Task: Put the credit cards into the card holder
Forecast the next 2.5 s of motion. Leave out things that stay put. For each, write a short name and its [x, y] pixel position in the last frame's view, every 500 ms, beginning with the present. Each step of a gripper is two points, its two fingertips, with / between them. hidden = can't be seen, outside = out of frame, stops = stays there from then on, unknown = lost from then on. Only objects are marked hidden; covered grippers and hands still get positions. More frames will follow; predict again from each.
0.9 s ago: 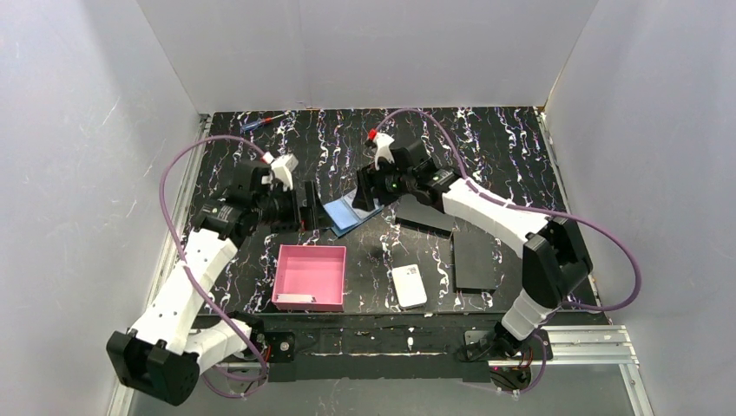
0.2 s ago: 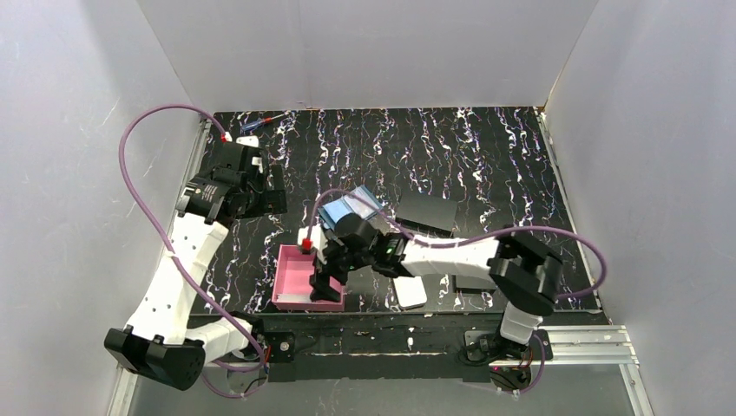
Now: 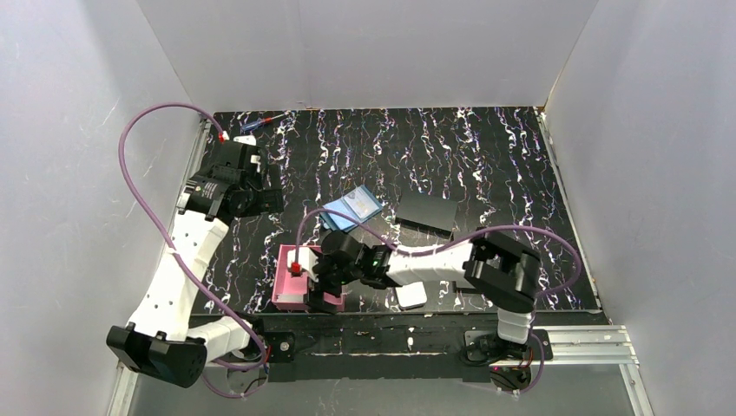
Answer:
robot's right gripper: [308, 310]/[309, 277] [294, 308]/[295, 277] [291, 315]/[293, 288] [291, 318]/[292, 295] stops

